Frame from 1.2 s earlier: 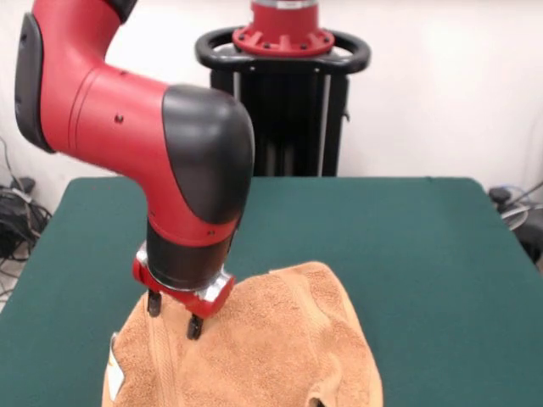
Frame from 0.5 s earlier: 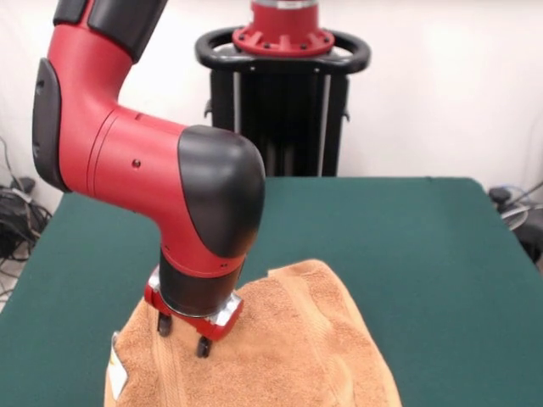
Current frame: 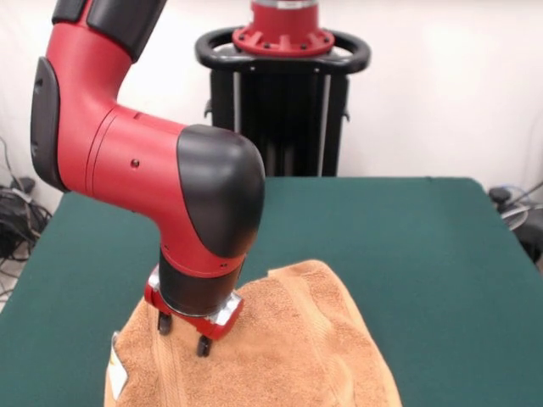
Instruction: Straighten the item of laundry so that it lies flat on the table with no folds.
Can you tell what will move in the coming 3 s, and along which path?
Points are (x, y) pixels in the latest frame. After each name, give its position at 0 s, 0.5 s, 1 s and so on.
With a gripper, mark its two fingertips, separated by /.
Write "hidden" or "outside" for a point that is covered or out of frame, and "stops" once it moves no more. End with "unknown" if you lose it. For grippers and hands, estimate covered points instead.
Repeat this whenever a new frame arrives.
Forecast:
gripper: (200, 349)/(173, 335) (205, 344)/(178, 330) (210, 328)/(183, 314) (215, 308)/(188, 294) (215, 315)/(188, 301) (203, 347)/(176, 333) (197, 367)/(169, 352)

